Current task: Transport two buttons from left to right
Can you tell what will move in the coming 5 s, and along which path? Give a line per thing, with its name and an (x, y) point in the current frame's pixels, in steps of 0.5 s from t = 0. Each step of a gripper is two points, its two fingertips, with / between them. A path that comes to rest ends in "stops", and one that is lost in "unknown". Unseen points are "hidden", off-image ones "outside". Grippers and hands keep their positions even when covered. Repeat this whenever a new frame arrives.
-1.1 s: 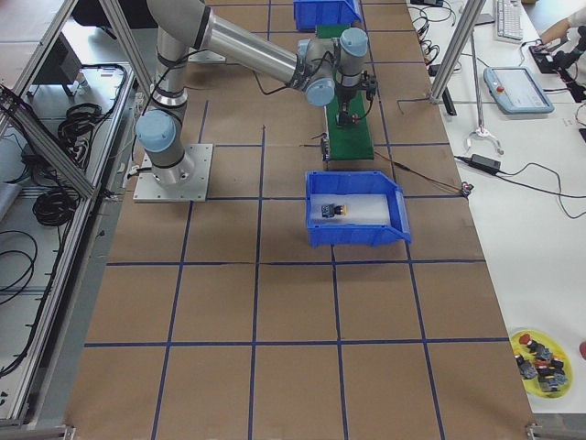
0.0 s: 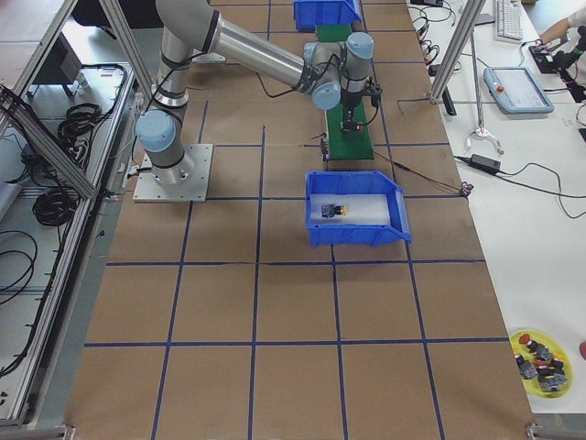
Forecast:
red-capped push button: (353, 126) (360, 141) (366, 156) (366, 173) (366, 191) (366, 208) stops
robot's right gripper: (344, 126)/(344, 133) (352, 118)/(352, 126) (358, 155)/(359, 165) (364, 187)/(366, 197) (365, 201)/(367, 211) (359, 206)/(361, 216) (360, 205)/(363, 217) (362, 196)/(366, 219) (371, 172)/(376, 195) (375, 109)/(382, 130) (354, 64)/(357, 83)

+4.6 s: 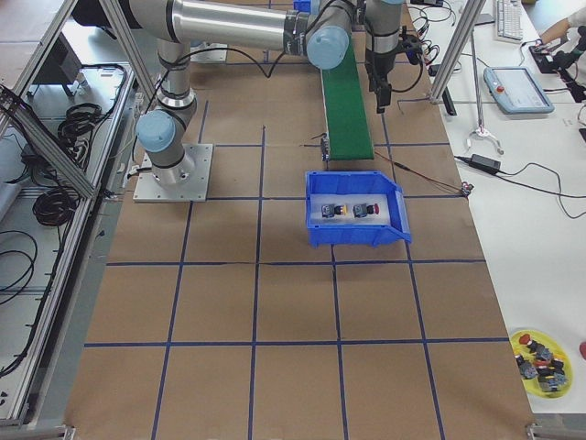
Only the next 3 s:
robot's right gripper: (373, 92)/(380, 112) (344, 57)/(347, 76) (314, 48)/(316, 67) (307, 50)/(308, 68) stops

